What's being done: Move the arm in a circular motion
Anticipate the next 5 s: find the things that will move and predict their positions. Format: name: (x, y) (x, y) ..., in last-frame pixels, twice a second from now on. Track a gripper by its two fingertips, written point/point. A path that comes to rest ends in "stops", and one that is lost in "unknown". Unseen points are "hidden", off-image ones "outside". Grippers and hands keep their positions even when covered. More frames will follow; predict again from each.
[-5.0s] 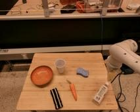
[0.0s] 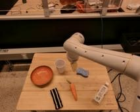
robot's right gripper: (74, 71)/(68, 58) (78, 72)/(72, 59) (80, 71)/(75, 58) (85, 71)/(79, 58) (87, 73)/(80, 60) (84, 73)/(76, 60) (87, 73)/(78, 61) (85, 75)/(75, 63) (86, 72)/(76, 61) (88, 72)/(77, 61) (84, 74)/(73, 63)

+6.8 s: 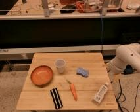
robot's right gripper: (112, 83)/(102, 69) (101, 88)/(91, 73) (83, 89)/(74, 74) (77, 81)/(68, 68) (83, 70)/(74, 59) (97, 70)/(88, 59) (109, 78)/(99, 65) (106, 84)/(96, 70) (90, 87)/(81, 72) (76, 81)/(66, 68) (77, 70)/(67, 59)

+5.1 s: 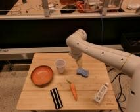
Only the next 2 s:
robot's right gripper: (79, 68)/(69, 58) (93, 66)/(84, 56) (108, 74)/(98, 62) (111, 83)/(100, 69) (98, 85)/(86, 71)

